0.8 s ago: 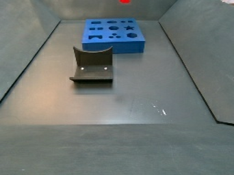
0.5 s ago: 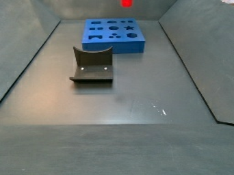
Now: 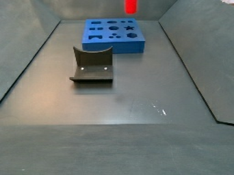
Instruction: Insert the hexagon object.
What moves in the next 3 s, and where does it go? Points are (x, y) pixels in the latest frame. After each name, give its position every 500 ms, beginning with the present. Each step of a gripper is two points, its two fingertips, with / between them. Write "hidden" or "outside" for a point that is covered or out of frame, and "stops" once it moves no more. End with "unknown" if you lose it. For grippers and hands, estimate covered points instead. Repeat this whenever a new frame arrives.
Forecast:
red hexagonal peg: (131, 4) (132, 7) (132, 12) (133, 15) (134, 18) (135, 21) (135, 24)
robot gripper: outside outside outside outside (129, 2)/(141, 4) (129, 8)/(141, 10) (129, 14)/(141, 16)

